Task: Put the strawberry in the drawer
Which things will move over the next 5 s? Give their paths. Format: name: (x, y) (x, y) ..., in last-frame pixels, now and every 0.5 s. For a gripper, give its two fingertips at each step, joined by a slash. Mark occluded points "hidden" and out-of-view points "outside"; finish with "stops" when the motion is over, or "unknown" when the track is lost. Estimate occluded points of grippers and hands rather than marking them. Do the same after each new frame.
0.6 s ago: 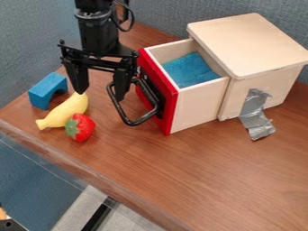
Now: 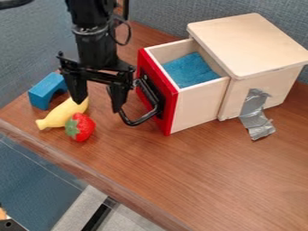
red toy strawberry: (80, 127) (80, 127) (80, 127) (82, 128) (83, 129) (80, 127) (77, 124) (79, 116) (99, 88) (140, 68) (160, 67)
black robot gripper: (78, 103)/(116, 111) (71, 107)/(107, 119) (64, 111)/(98, 127) (62, 118)/(92, 136) (62, 124)/(90, 142) (61, 128)/(88, 141) (60, 130)/(87, 139) (61, 122)/(89, 131) (81, 95)/(111, 104) (122, 74)/(152, 82) (136, 68)/(167, 76)

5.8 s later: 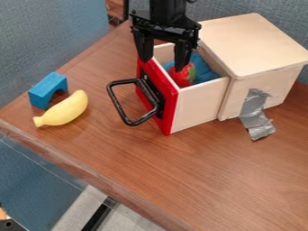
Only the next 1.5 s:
black robot gripper: (145, 61)/(178, 71) (121, 52)/(154, 65) (97, 54)/(130, 71) (76, 72)/(106, 92)

